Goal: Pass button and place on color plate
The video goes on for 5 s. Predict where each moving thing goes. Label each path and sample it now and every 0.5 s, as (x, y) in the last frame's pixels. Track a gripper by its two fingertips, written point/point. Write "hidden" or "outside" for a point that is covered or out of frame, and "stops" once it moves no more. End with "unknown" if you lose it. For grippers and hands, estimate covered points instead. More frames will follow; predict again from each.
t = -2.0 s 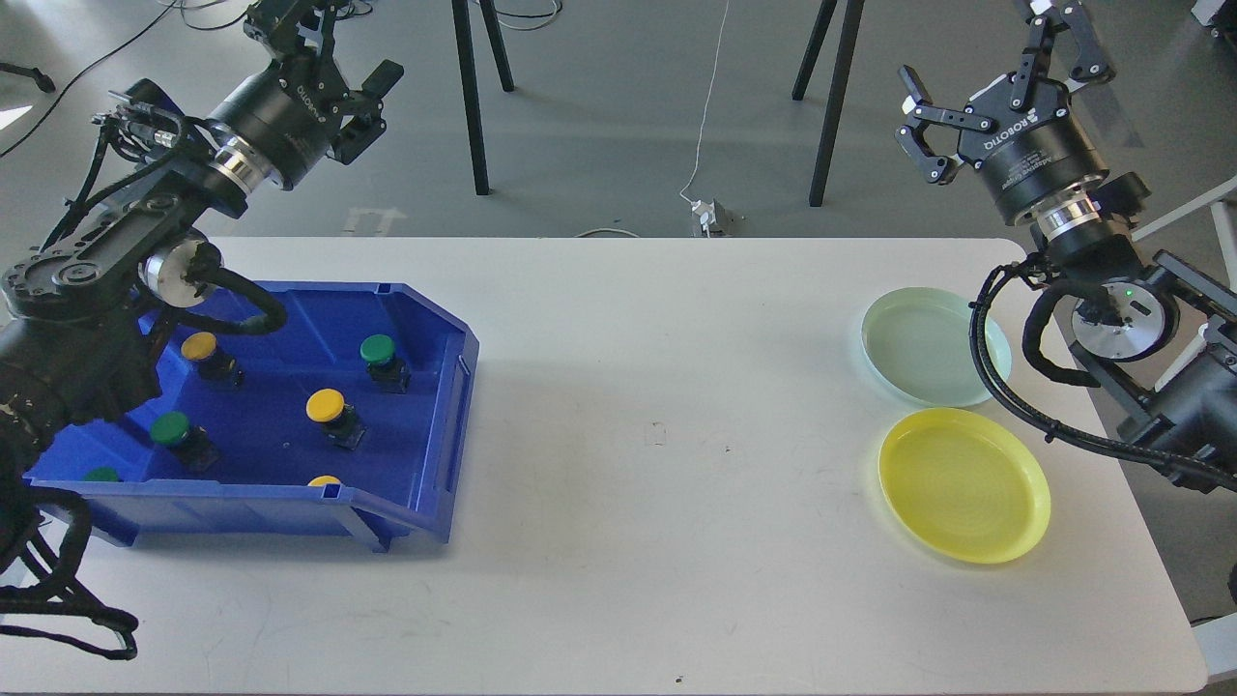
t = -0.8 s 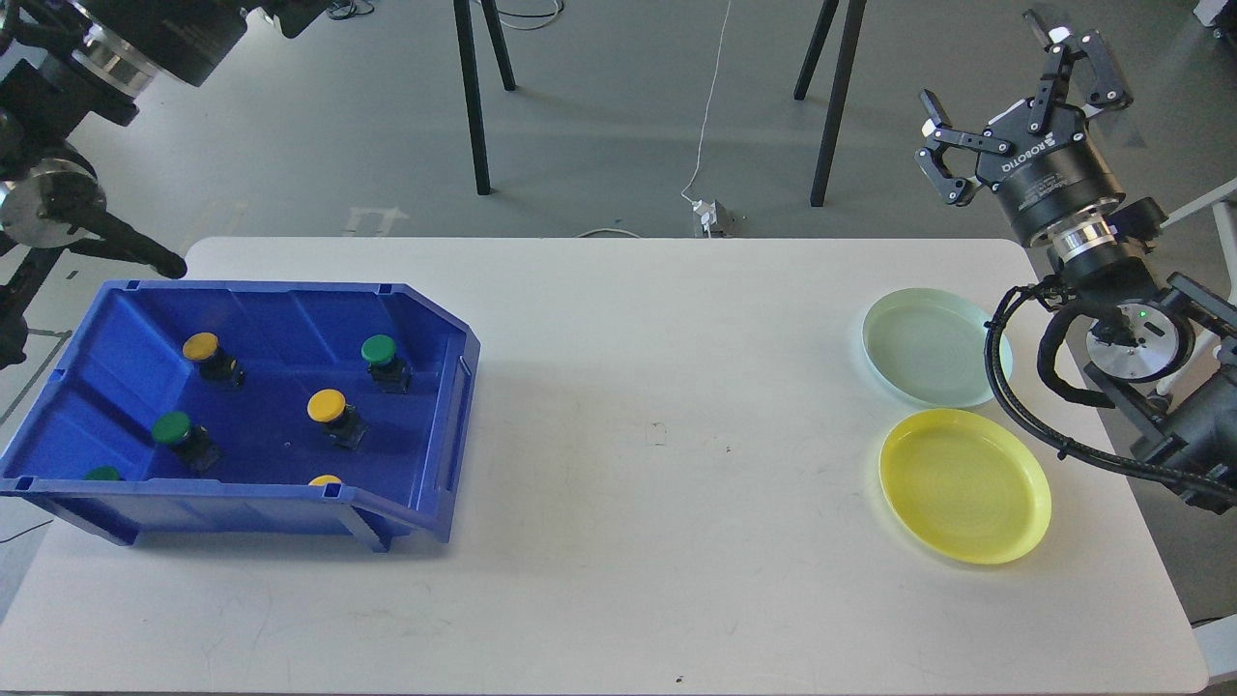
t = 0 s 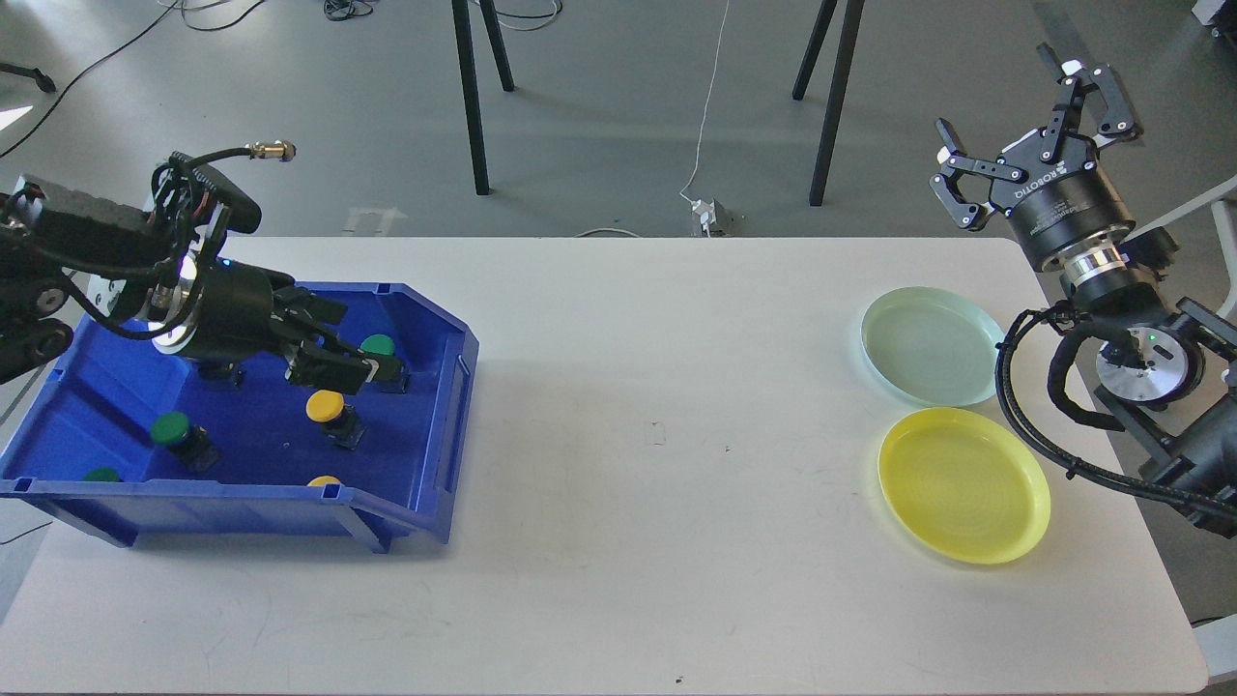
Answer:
yellow push button: (334, 416) (334, 416) (335, 416) (338, 414) (340, 414) (340, 414) (270, 338) (478, 232) (665, 205) (682, 205) (682, 205)
robot's left gripper: (380, 364)/(330, 318) (365, 407)/(313, 369) (350, 408)/(294, 374) (353, 421)/(298, 390) (342, 422)/(307, 403) (328, 414)/(324, 412) (246, 329)/(242, 326) (438, 220)/(435, 223) (655, 207)/(654, 212) stops
robot's right gripper: (1040, 48)/(944, 117) (1038, 63)/(944, 130) (1041, 69)/(947, 135) (1041, 82)/(948, 147) (1041, 92)/(949, 156) (1044, 101)/(953, 164) (1055, 96)/(961, 158) (1033, 65)/(937, 134) (846, 174)/(795, 249) (765, 184)/(718, 266) (720, 161)/(679, 249)

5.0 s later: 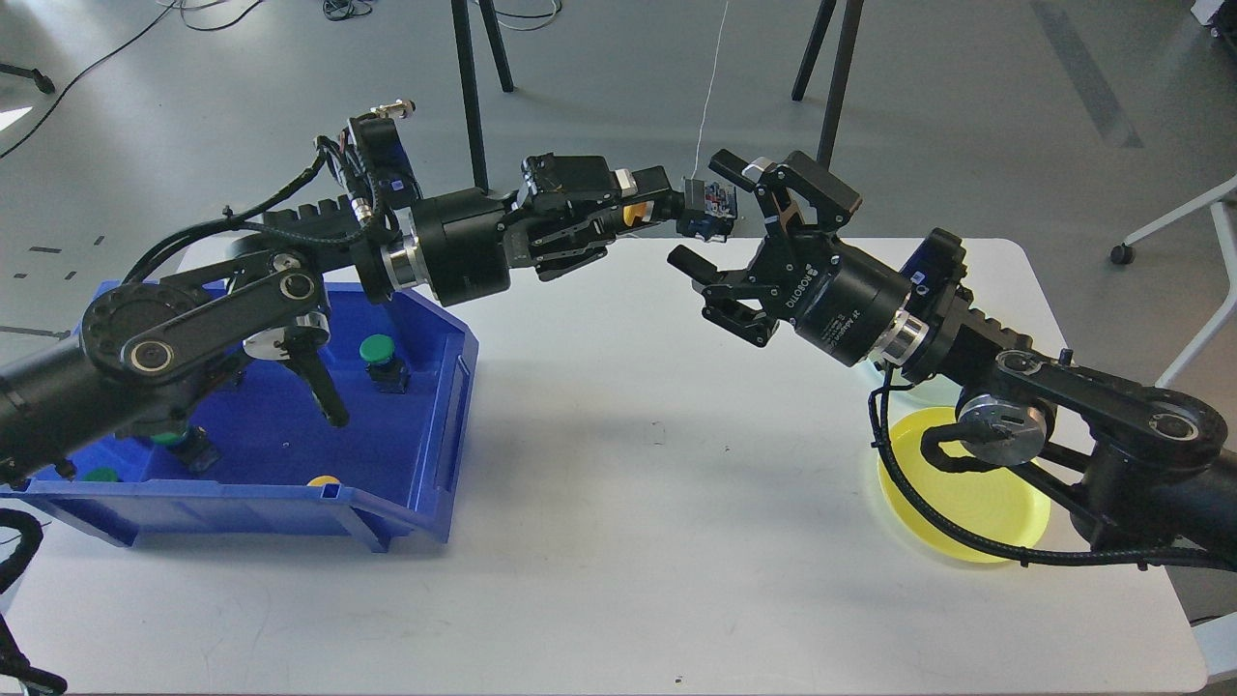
yellow push button: (682, 205) (680, 205) (677, 207) (762, 229) (938, 321) (1012, 446) (986, 473) (954, 513) stops
robot's left gripper: (656, 206)/(655, 211) (655, 206)/(654, 211) (653, 205)/(652, 211) (643, 175)/(631, 237) (636, 166)/(625, 230) (636, 164)/(627, 228) (635, 161)/(626, 227) (633, 158)/(625, 224) (341, 39)/(346, 113) (285, 257)/(223, 236) (211, 410)/(144, 384)
robot's right gripper: (717, 161)/(677, 249) (691, 167)/(667, 229) (676, 196)/(674, 201) (716, 186)/(716, 187) (966, 332)/(966, 334) (1025, 439)/(1036, 451) (1006, 449)/(1024, 467) (1017, 369)/(1040, 413) (1037, 80)/(970, 158) (1008, 108)/(943, 183) (1010, 133)/(948, 206)

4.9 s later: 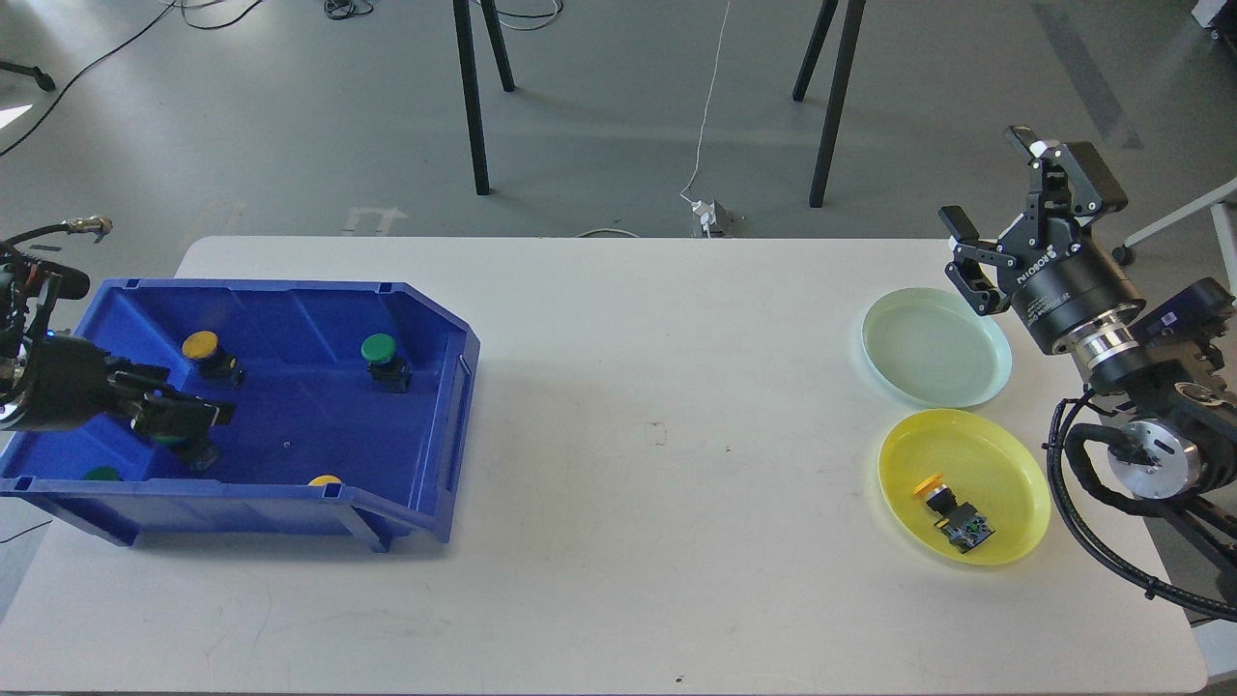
green push button: (184, 439) (184, 439) (185, 439) (185, 439) (187, 440) (189, 443) (197, 440) (212, 386) (286, 207) (525, 185) (605, 165)
robot's left gripper: (215, 411)/(148, 383) (211, 419)/(142, 399) (194, 433)/(123, 415) (200, 442)/(139, 426) (194, 441)/(143, 428) (184, 444)/(162, 439) (186, 438)/(171, 435) (197, 388)/(184, 385) (261, 191)/(251, 194) (550, 160)/(547, 170) (577, 164)/(575, 176)
robot's right gripper: (1011, 132)/(948, 205) (1007, 144)/(946, 217) (1006, 154)/(945, 225) (1007, 163)/(947, 234) (1008, 172)/(948, 242) (1007, 179)/(948, 248) (1007, 184)/(948, 253) (1009, 183)/(950, 252) (1009, 183)/(951, 252) (973, 152)/(921, 223) (751, 136)/(722, 210)

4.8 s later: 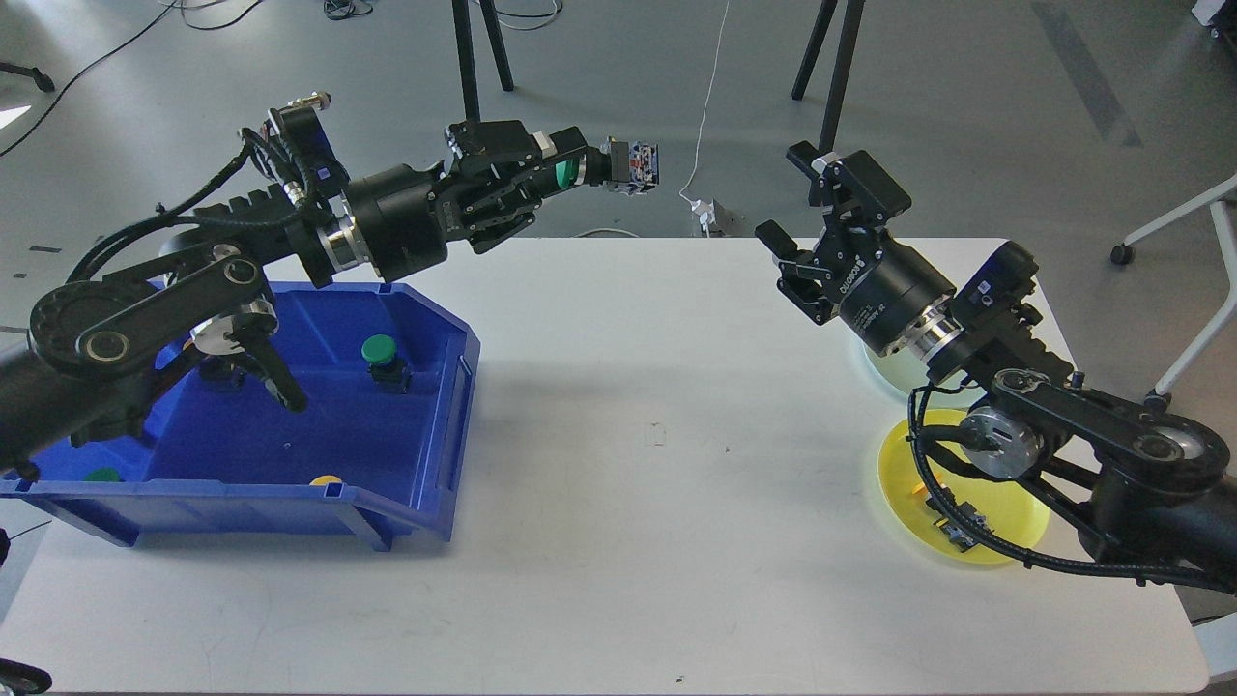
green push button: (607, 166) (601, 162) (595, 157) (591, 154) (586, 153) (585, 151) (732, 158) (952, 231) (993, 314) (944, 333) (900, 345)
robot's left gripper: (578, 165)/(576, 177) (570, 154)/(569, 167) (566, 154)/(565, 166) (563, 150)/(563, 163) (557, 149)/(557, 163) (544, 127)/(547, 187) (523, 112)/(533, 188) (518, 110)/(529, 186) (516, 110)/(526, 186) (513, 107)/(525, 184) (505, 99)/(520, 178)
robot's right gripper: (815, 152)/(783, 224) (670, 120)/(653, 193) (601, 127)/(591, 199) (598, 107)/(585, 180) (595, 114)/(588, 152) (593, 123)/(591, 134) (651, 111)/(649, 119) (1014, 230)/(1016, 236) (1010, 294)/(1023, 307) (989, 296)/(1011, 317) (984, 203)/(1005, 258)

